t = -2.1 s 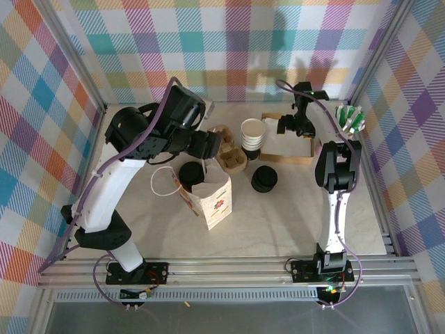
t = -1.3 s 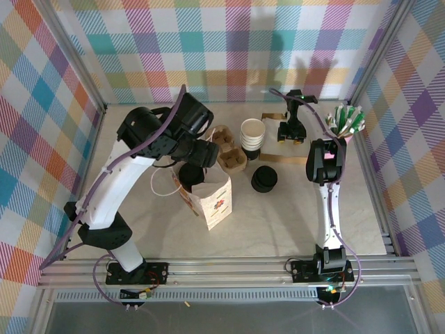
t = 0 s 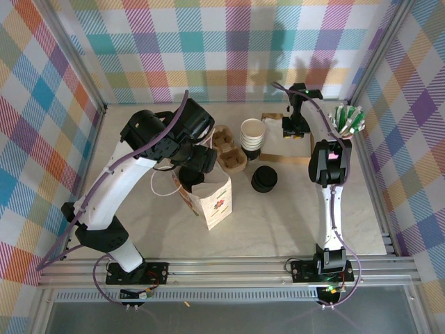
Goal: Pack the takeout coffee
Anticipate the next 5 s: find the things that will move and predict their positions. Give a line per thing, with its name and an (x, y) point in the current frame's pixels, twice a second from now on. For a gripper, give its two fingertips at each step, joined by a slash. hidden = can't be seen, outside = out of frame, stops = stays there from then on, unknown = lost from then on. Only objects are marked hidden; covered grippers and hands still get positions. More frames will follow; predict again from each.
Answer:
white paper napkin: (286, 138) (286, 138) (286, 138) (286, 138) (286, 138) (286, 138) (286, 138) (287, 138) (288, 129) (286, 108) (271, 61)
robot's left gripper: (186, 153)/(207, 161) (186, 156)/(208, 164) (185, 156)/(206, 164) (182, 158)/(203, 166) (178, 163)/(199, 171) (176, 164)/(197, 173) (175, 166)/(196, 175) (174, 166)/(196, 175) (174, 167)/(195, 175) (179, 159)/(201, 166) (232, 130)/(251, 129)
robot's right gripper: (288, 137)/(294, 138) (288, 136)/(295, 136) (291, 133)/(291, 133) (284, 130)/(296, 131) (281, 143)/(293, 144) (283, 144)/(290, 144) (282, 140)/(291, 141) (284, 144)/(287, 144) (287, 137)/(288, 137) (292, 114)/(292, 114) (276, 69)/(276, 69)

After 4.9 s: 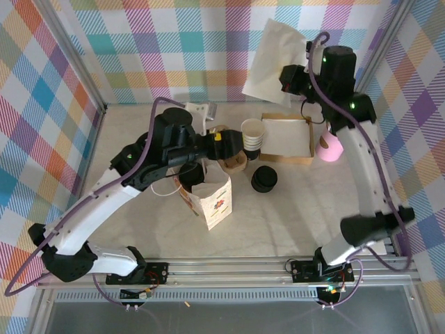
white paper napkin: (277, 64) (250, 51) (242, 54) (239, 52) (234, 56) (236, 61) (236, 78) (237, 95) (238, 111) (238, 110) (234, 112)
robot's left gripper: (224, 137)/(243, 138) (246, 112)/(260, 111) (241, 95)/(251, 95) (230, 90)/(236, 91) (220, 88)/(221, 89) (217, 93)/(217, 93) (223, 107)/(223, 107) (220, 117)/(220, 117) (221, 122)/(221, 122) (219, 122)/(219, 122) (218, 127)/(218, 127)
robot's right gripper: (283, 72)/(283, 72) (254, 63)/(254, 63) (246, 66)/(246, 66) (241, 68)/(241, 68) (237, 72)/(237, 72) (238, 82)/(238, 81) (236, 98)/(235, 91) (246, 106)/(246, 94) (245, 110)/(246, 96) (231, 120)/(234, 103) (234, 108)/(234, 102)

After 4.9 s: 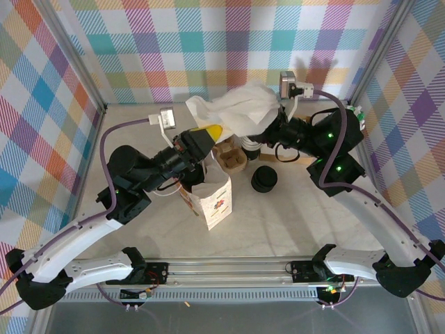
white paper napkin: (236, 112) (227, 111) (222, 124) (212, 141) (204, 155) (197, 163) (193, 167) (192, 167) (190, 164) stops
robot's left gripper: (220, 127)/(220, 127) (210, 131)/(210, 131) (168, 133)/(176, 132) (122, 157)/(133, 147) (122, 160)/(134, 149) (126, 157)/(139, 147) (127, 157)/(140, 147) (130, 157)/(143, 147) stops
robot's right gripper: (233, 110)/(234, 102) (232, 107)/(232, 106) (230, 108)/(230, 107) (210, 144)/(210, 143) (203, 155)/(203, 154) (204, 174)/(205, 168) (203, 173)/(203, 173) (206, 180)/(206, 172) (209, 181)/(210, 160) (192, 175)/(194, 164) (189, 175)/(191, 170)

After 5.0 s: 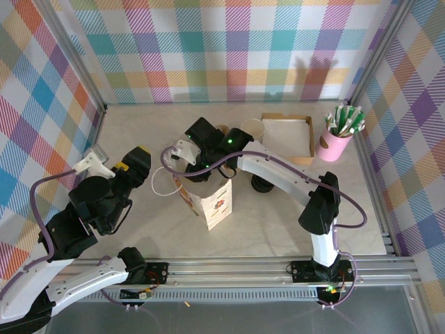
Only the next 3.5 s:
robot's left gripper: (131, 158)/(145, 147) (131, 158)/(145, 148) (94, 163)/(116, 150) (77, 173)/(102, 159) (106, 182)/(128, 172) (125, 170)/(145, 163) (138, 168)/(162, 164) (134, 167)/(158, 162)
robot's right gripper: (189, 175)/(191, 169) (196, 180)/(199, 172) (201, 161)/(210, 144) (303, 137)/(325, 134) (300, 171)/(319, 169) (293, 168)/(312, 166) (294, 160)/(317, 159) (295, 160)/(317, 160)

